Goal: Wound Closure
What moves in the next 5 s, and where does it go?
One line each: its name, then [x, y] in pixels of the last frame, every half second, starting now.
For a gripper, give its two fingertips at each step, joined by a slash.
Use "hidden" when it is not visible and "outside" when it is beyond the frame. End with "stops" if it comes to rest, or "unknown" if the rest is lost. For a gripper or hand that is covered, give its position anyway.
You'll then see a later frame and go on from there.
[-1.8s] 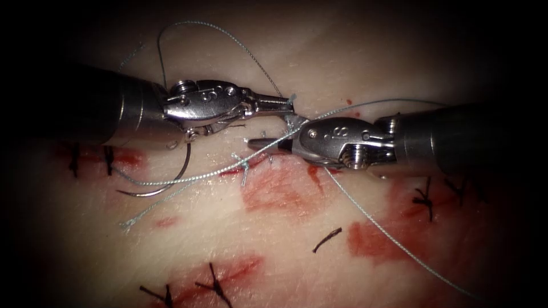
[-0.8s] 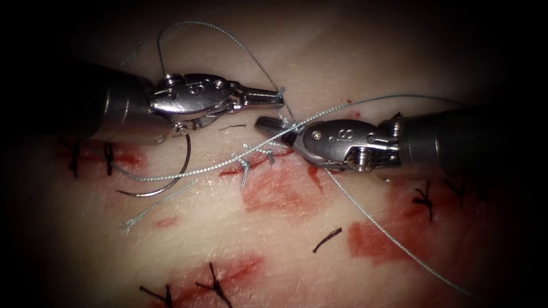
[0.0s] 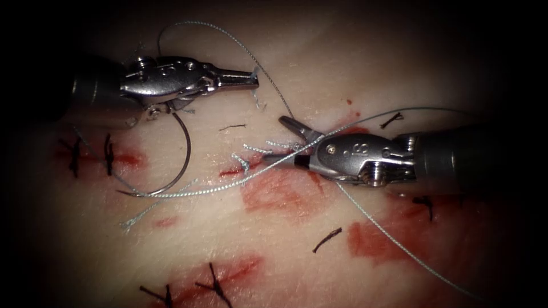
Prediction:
long teal thread offcut: [289, 156] [291, 196] [294, 237] [303, 259] [318, 263] [339, 256] [360, 249] [364, 248] [364, 248] [364, 248] [368, 242]
short teal thread clipping: [256, 88] [206, 96] [155, 104] [121, 96] [107, 86] hidden hidden [108, 85] hidden hidden hidden
short teal thread clipping: [287, 152] [286, 152] [285, 152] [285, 152] [285, 152] [285, 152] [285, 152] [285, 153] [238, 145] [158, 129] [127, 123]
left gripper: [258, 77]/[258, 85] [206, 83]/[206, 105] [155, 88]/[155, 126] [126, 79]/[124, 104] [141, 74]/[138, 79] [198, 89]/[198, 95] [256, 105]/[258, 111] [297, 136]/[297, 143] [283, 126]/[284, 140] [237, 86]/[240, 112] [188, 97]/[191, 122]
right gripper: [263, 160]/[280, 119] [282, 190]/[298, 147] [301, 221]/[316, 176] [318, 235]/[332, 190] [329, 221]/[341, 182] [335, 180]/[343, 156] [341, 139]/[344, 130] [339, 131]/[342, 125] [334, 131]/[341, 118] [326, 132]/[340, 106] [279, 125]/[301, 97]

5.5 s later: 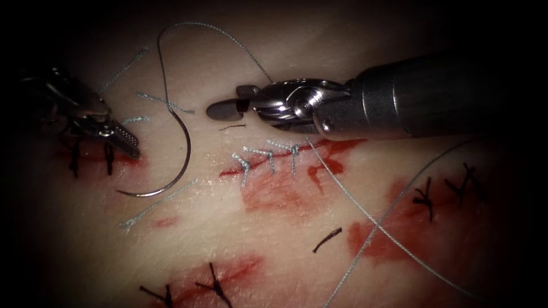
curved suture needle: [171, 166] [171, 169] [172, 191] [175, 167] [178, 167] [176, 141] [191, 128] [219, 135] [236, 127] [277, 114] [302, 109]
long teal suture thread: [300, 128] [299, 128] [334, 133] [323, 128] [330, 129] [329, 107] [327, 87] [329, 77] [336, 71] [351, 75] [365, 84]
left gripper: [138, 143]/[139, 157] [158, 192]/[158, 211] [160, 194]/[159, 200] [156, 172]/[158, 193] [158, 190]/[157, 203] [160, 173]/[157, 178] [181, 159]/[178, 165] [214, 164]/[211, 169] [238, 144]/[235, 149] [236, 98]/[235, 104] [246, 88]/[247, 93]
right gripper: [206, 111]/[236, 91] [220, 99]/[249, 79] [218, 100]/[248, 79] [221, 99]/[250, 77] [219, 102]/[247, 80] [224, 98]/[253, 75] [223, 98]/[254, 76] [215, 104]/[247, 83] [228, 90]/[244, 79] [260, 74]/[265, 64] [281, 63]/[283, 50]

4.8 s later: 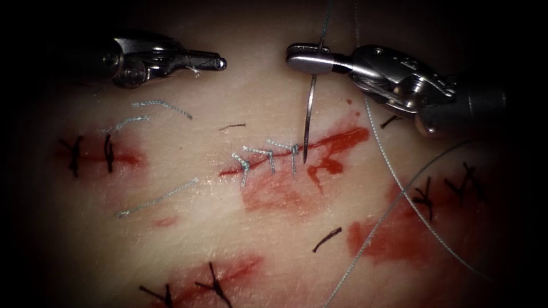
curved suture needle: [311, 104] [288, 115] [274, 118] [273, 114] [285, 107] [311, 97] [339, 85] [342, 85] [339, 95] [327, 102] [320, 107]
long teal suture thread: [364, 81] [367, 88] [368, 93] [364, 92] [365, 91] [373, 93] [378, 94] [379, 98] [377, 98] [371, 100] [370, 102]
left gripper: [224, 61]/[225, 66] [278, 128]/[279, 133] [280, 138]/[281, 143] [280, 137]/[281, 142] [276, 121]/[276, 129] [262, 83]/[261, 95] [298, 110]/[299, 119] [336, 162]/[338, 170] [335, 159]/[339, 168] [328, 152]/[333, 160] [324, 151]/[328, 159]
right gripper: [287, 62]/[288, 50] [273, 65]/[275, 50] [261, 73]/[274, 33] [267, 69]/[276, 37] [284, 61]/[288, 41] [310, 52]/[314, 38] [339, 47]/[342, 34] [344, 59]/[348, 47] [342, 70]/[346, 60] [327, 80]/[331, 71] [319, 88]/[322, 78]

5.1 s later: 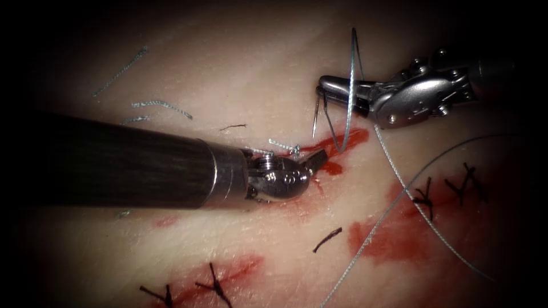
curved suture needle: [319, 109] [319, 112] [316, 119] [315, 122] [315, 125] [315, 127] [315, 129] [318, 133] [324, 139] [325, 143] [325, 145]
long teal suture thread: [370, 103] [368, 104] [366, 107] [365, 105] [364, 104] [362, 103] [360, 103] [354, 104] [346, 106] stops
left gripper: [323, 151]/[327, 159] [323, 151]/[327, 159] [323, 151]/[327, 159] [321, 156]/[325, 165] [319, 162]/[322, 170] [320, 163]/[324, 178] [331, 160]/[334, 178] [318, 136]/[320, 144] [262, 75]/[265, 84] [319, 120]/[319, 149] [337, 129]/[319, 187]
right gripper: [318, 89]/[321, 80] [315, 95]/[319, 86] [313, 104]/[317, 95] [312, 100]/[315, 90] [310, 96]/[312, 85] [309, 92]/[310, 80] [307, 88]/[308, 77] [307, 92]/[306, 81] [313, 102]/[309, 92] [313, 107]/[312, 98] [312, 114]/[311, 106]

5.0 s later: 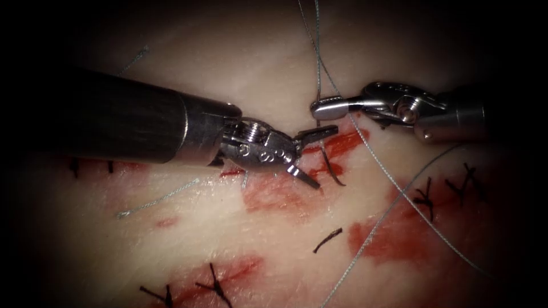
curved suture needle: [325, 145] [325, 148] [338, 141] [351, 135] [352, 119] [306, 67] [278, 36] hidden hidden hidden [188, 11]
long teal suture thread: [347, 106] [347, 106] [365, 102] [383, 98] [394, 97] [372, 114] [352, 130] [334, 147] [316, 163] [318, 175] [319, 188]
long teal thread offcut: [375, 231] [375, 231] [375, 231] [375, 231] [368, 233] [332, 242] [318, 242] [336, 227] [355, 212] [357, 185] [360, 157]
left gripper: [337, 129]/[319, 187] [342, 150]/[326, 191] [359, 143]/[349, 172] [376, 136]/[373, 154] [379, 118]/[381, 125] [327, 53]/[329, 58] [296, 14]/[298, 18] outside outside outside [195, 0]/[197, 0]
right gripper: [312, 114]/[311, 106] [313, 116]/[311, 109] [313, 118]/[314, 98] [313, 119]/[318, 87] [312, 128]/[318, 89] [304, 164]/[304, 146] [324, 203]/[321, 197] [387, 247]/[384, 241] [450, 290]/[446, 284] [389, 234]/[388, 234] [327, 179]/[330, 184]

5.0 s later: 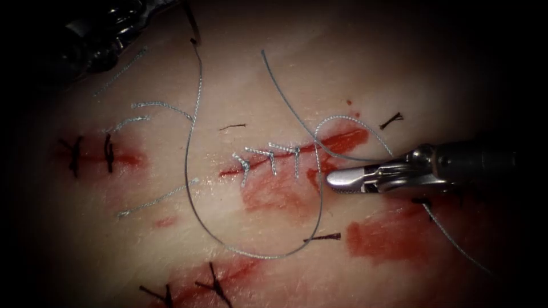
curved suture needle: [188, 11] [192, 14] [195, 16] [197, 18] [197, 18] [199, 19] [201, 21] [203, 23] [205, 25] [206, 27] [208, 28]
long teal suture thread: [319, 188] [326, 194] [335, 201] [334, 201] [336, 201] [331, 201] [325, 201] [322, 201] [322, 201] [328, 199] [336, 197]
long teal thread offcut: [360, 157] [370, 141] [415, 97] [463, 57] [472, 60] stops
left gripper: [195, 0]/[197, 0] [201, 0]/[203, 0] [206, 0]/[207, 0] [210, 0]/[211, 1] [210, 0]/[211, 1] [214, 0]/[215, 2] [216, 0]/[217, 4] [219, 1]/[220, 6] [222, 2]/[223, 8] [224, 4]/[226, 10] [226, 7]/[228, 13]
right gripper: [327, 179]/[330, 184] [320, 179]/[326, 189] [343, 235]/[346, 238] [357, 271]/[360, 272] [343, 178]/[347, 183] [309, 166]/[313, 172] [319, 167]/[322, 171] [318, 162]/[321, 166] [311, 163]/[313, 167] [373, 220]/[376, 223] [478, 306]/[483, 307]

